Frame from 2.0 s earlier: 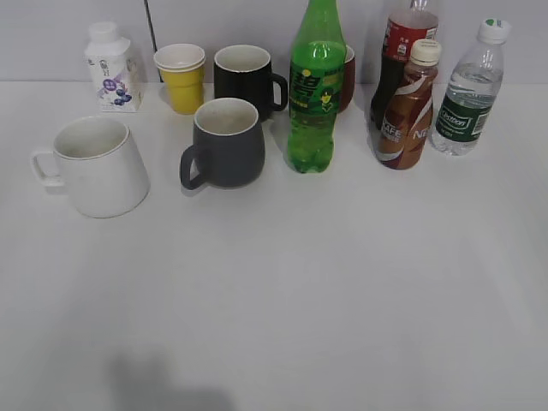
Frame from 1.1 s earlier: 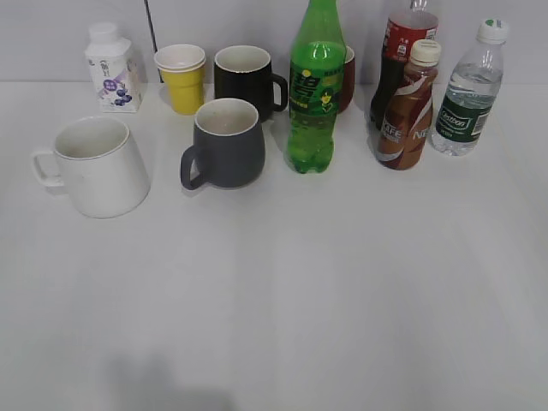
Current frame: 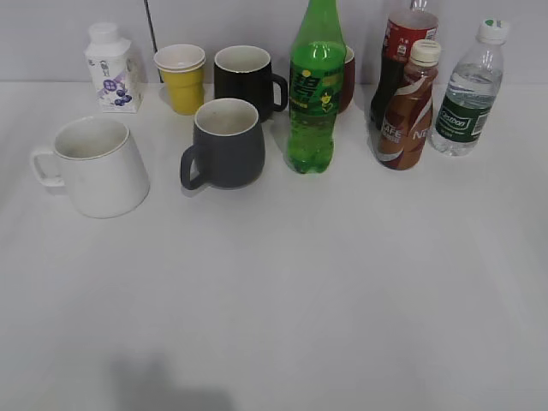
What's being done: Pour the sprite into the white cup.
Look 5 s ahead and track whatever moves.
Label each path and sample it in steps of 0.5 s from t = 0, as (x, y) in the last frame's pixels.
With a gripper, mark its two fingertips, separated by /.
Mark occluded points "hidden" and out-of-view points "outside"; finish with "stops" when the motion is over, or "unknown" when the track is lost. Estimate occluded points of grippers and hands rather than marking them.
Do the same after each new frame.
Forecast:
white mug: (97, 167) (97, 167) (97, 167) (97, 167) (96, 164) (93, 165) (80, 147) (66, 126) (65, 131) (60, 128) (69, 138)
green Sprite bottle: (315, 84) (315, 84) (315, 84) (315, 84) (315, 84) (315, 84) (315, 84) (315, 84) (310, 82) (298, 77) (301, 67)
robot's left gripper: outside outside outside/(9, 163) (23, 183)/(43, 185) (32, 161)/(51, 163) (51, 149)/(55, 150) (30, 121)/(34, 121) (8, 83)/(12, 84) (12, 81)/(16, 83) outside/(3, 74) outside/(2, 74)
robot's right gripper: outside outside outside outside outside outside outside outside (347, 111)/(399, 95) (283, 88)/(329, 82) (285, 87)/(312, 82)

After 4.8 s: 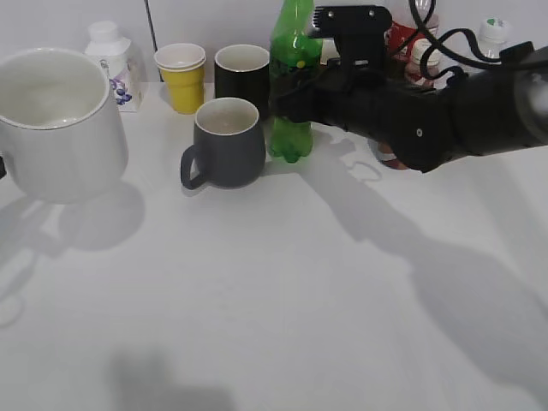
white mug: (56, 126) (89, 155) (134, 175) (163, 187) (164, 184) (168, 178) (169, 179) (170, 180) (170, 182) (171, 180) (104, 106)
green Sprite bottle: (295, 75) (308, 57) (290, 59) (279, 52) (280, 30) (276, 13) (276, 8) (276, 5) (278, 12) (281, 23) (294, 36)
robot's left gripper: outside/(1, 69) (40, 95)/(44, 98) (118, 127)/(122, 130) (119, 132)/(123, 135) (121, 126)/(125, 128) (124, 120)/(128, 123) (127, 119)/(131, 122) (127, 119)/(131, 122) (127, 122)/(131, 125) (127, 121)/(131, 124) (63, 65)/(67, 66)
robot's right gripper: (282, 87)/(309, 83) (298, 73)/(326, 61) (298, 79)/(317, 42) (290, 75)/(295, 29) (285, 38)/outside (283, 25)/outside (282, 14)/outside (282, 12)/outside (284, 8)/outside (289, 42)/outside (286, 53)/(317, 34)

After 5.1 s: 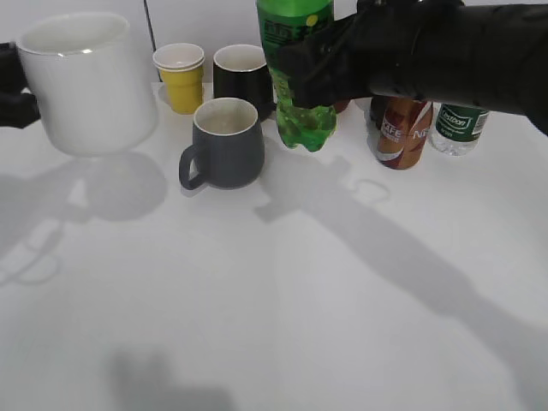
white mug: (84, 84) (75, 104) (97, 144) (107, 159) stops
green Sprite bottle: (298, 41) (304, 53) (305, 57) (306, 57) (306, 59) (315, 73) (324, 87) (330, 98) stops
robot's left gripper: (34, 53)/(39, 54) (20, 85)/(24, 85) (56, 139)/(59, 139) (54, 150)/(67, 151) (46, 156)/(65, 158) (17, 153)/(38, 155) outside/(7, 104) outside outside outside outside
robot's right gripper: (285, 53)/(317, 35) (291, 62)/(323, 49) (292, 65)/(324, 52) (292, 66)/(324, 52) (292, 66)/(325, 52) (331, 69)/(362, 60) (320, 111)/(347, 103) (312, 89)/(359, 76) outside outside outside

